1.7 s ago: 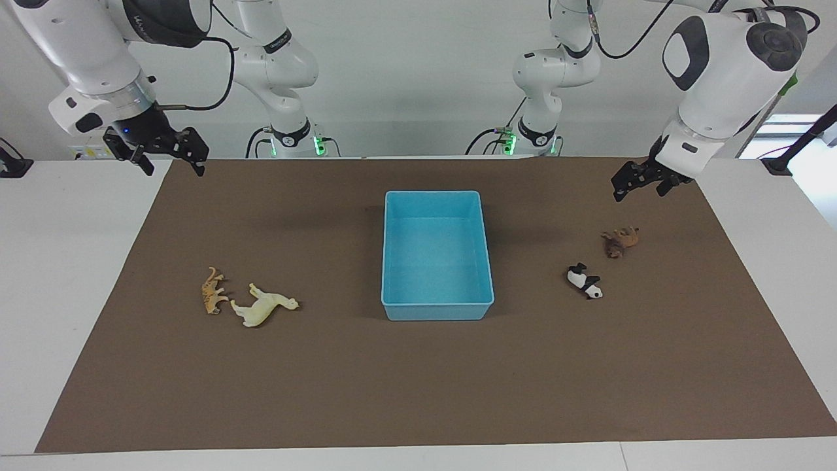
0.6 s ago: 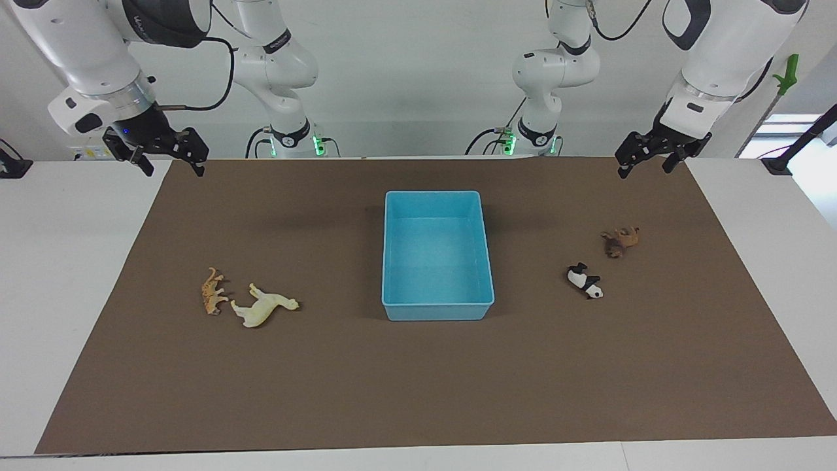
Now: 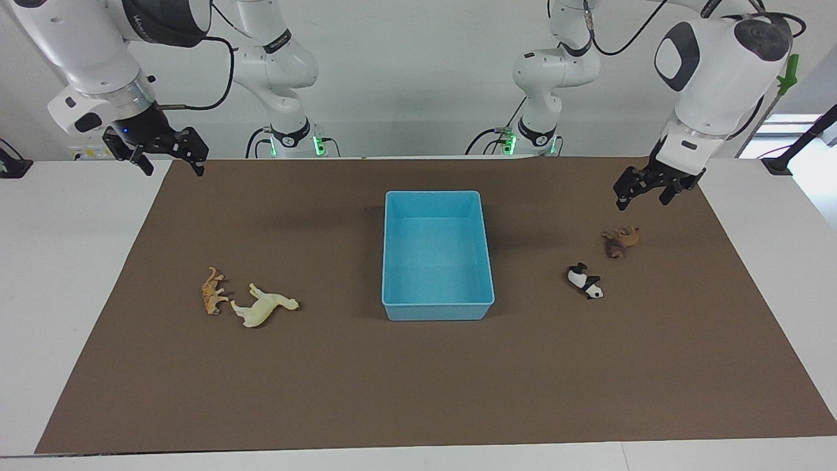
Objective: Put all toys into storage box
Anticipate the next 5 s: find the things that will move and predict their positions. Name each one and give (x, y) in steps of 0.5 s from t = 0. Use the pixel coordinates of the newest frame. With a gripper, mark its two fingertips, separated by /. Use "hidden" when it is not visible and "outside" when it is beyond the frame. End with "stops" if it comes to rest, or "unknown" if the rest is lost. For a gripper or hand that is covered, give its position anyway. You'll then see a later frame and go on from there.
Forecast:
black and white toy panda: (585, 281) (585, 281) (585, 281) (585, 281) (579, 275) (537, 256) (462, 258) (454, 270) stops
orange toy tiger: (213, 290) (213, 290) (213, 290) (213, 290) (213, 290) (213, 290) (213, 290) (213, 290) (215, 291) (223, 287) (252, 259)
robot's left gripper: (622, 207)/(662, 201) (615, 248)/(647, 238) (583, 276)/(607, 260) (568, 288)/(586, 270) (578, 279)/(587, 269) (469, 248)/(478, 237) (450, 255)/(461, 242) (457, 255)/(478, 230) (555, 242)/(585, 223) (605, 231)/(641, 232) (615, 228)/(651, 238)
robot's right gripper: (152, 172)/(199, 173) (152, 171)/(199, 172) (150, 171)/(197, 172) (157, 184)/(200, 191) (171, 229)/(211, 237) (163, 272)/(207, 259) (189, 285)/(228, 273) (199, 291)/(235, 281) (204, 292)/(228, 286) (207, 288)/(221, 285) (252, 247)/(267, 249)

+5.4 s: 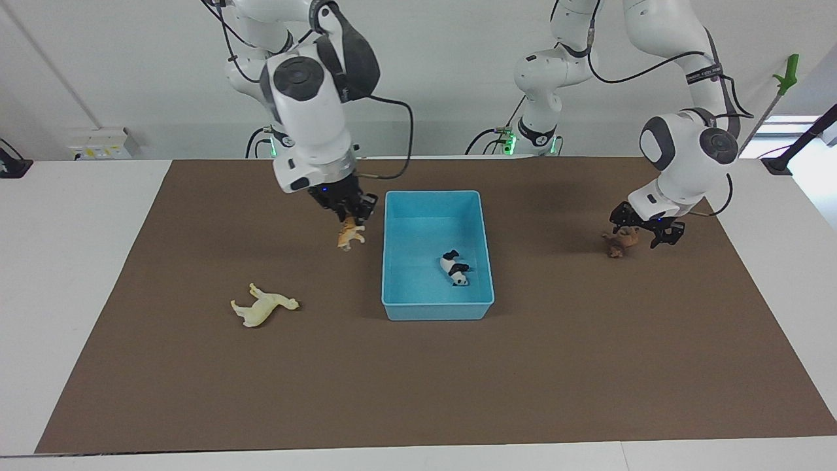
orange toy tiger: (349, 232) (381, 243) (418, 255) stops
brown toy lion: (620, 242) (621, 243) (621, 243) (619, 241) (584, 235) (506, 234) (458, 249) (452, 253) stops
robot's left gripper: (613, 233)/(647, 246) (608, 233)/(640, 245) (613, 238)/(629, 242) (610, 235)/(626, 236) (538, 227)/(553, 222) (461, 237)/(474, 230) (449, 242)/(475, 229) (517, 240)/(543, 221) (612, 211)/(644, 200) (623, 192)/(661, 185) (633, 192)/(674, 189)
robot's right gripper: (374, 212)/(388, 216) (414, 219)/(429, 223) (392, 204)/(428, 214) (283, 236)/(325, 235) (248, 250)/(274, 263) (204, 258)/(227, 279) (231, 278)/(243, 305) (237, 299)/(248, 327) (249, 299)/(261, 326) (253, 300)/(265, 327) (260, 305)/(267, 318)

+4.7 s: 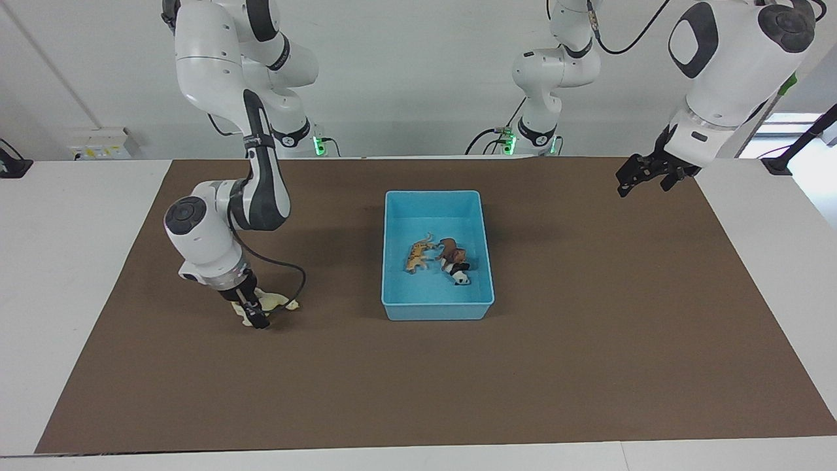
cream toy llama: (264, 305) (274, 298) (391, 239) (418, 230) (413, 285) stops
robot's right gripper: (254, 304)/(265, 326) (270, 295)/(277, 308) (384, 242)/(390, 255) (413, 232)/(420, 245) (400, 224)/(416, 251) (308, 231)/(337, 252) (308, 231)/(337, 252) (286, 229)/(319, 247) (284, 229)/(317, 246) (284, 229)/(317, 246) (275, 228)/(312, 243)

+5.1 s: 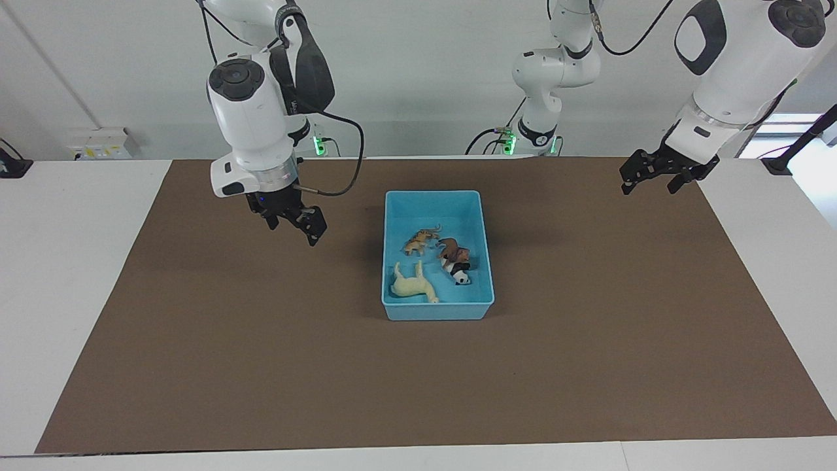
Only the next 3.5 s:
robot's right gripper: (275, 228)/(312, 243) (272, 227)/(310, 241) (272, 227)/(310, 241) (251, 219)/(293, 228) (166, 171)/(212, 173) (172, 177)/(217, 179) (162, 183)/(208, 186) (163, 182)/(209, 184)

